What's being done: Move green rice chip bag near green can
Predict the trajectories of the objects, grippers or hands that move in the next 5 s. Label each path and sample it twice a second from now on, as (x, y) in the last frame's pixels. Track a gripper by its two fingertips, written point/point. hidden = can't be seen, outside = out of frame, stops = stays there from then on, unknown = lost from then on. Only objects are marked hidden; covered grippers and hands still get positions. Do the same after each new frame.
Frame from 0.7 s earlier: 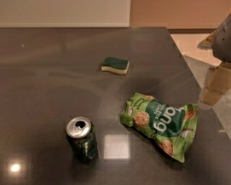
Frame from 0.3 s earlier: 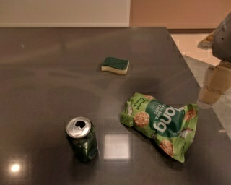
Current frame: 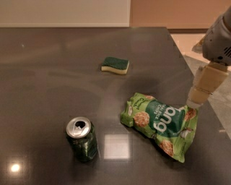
green rice chip bag: (162, 124) (162, 124) (162, 124) (162, 124) (162, 124) (159, 122) (151, 118) (143, 115) (132, 116) (124, 117) (119, 118)
robot gripper: (192, 106)/(194, 50) (170, 111)/(176, 63) (157, 119)/(164, 75) (150, 128)/(157, 87) (149, 128)/(154, 100) (146, 124)/(150, 108) (139, 118)/(142, 108) (130, 114)/(133, 108) (119, 115)/(123, 108) (111, 116)/(115, 109) (106, 116)/(109, 109)

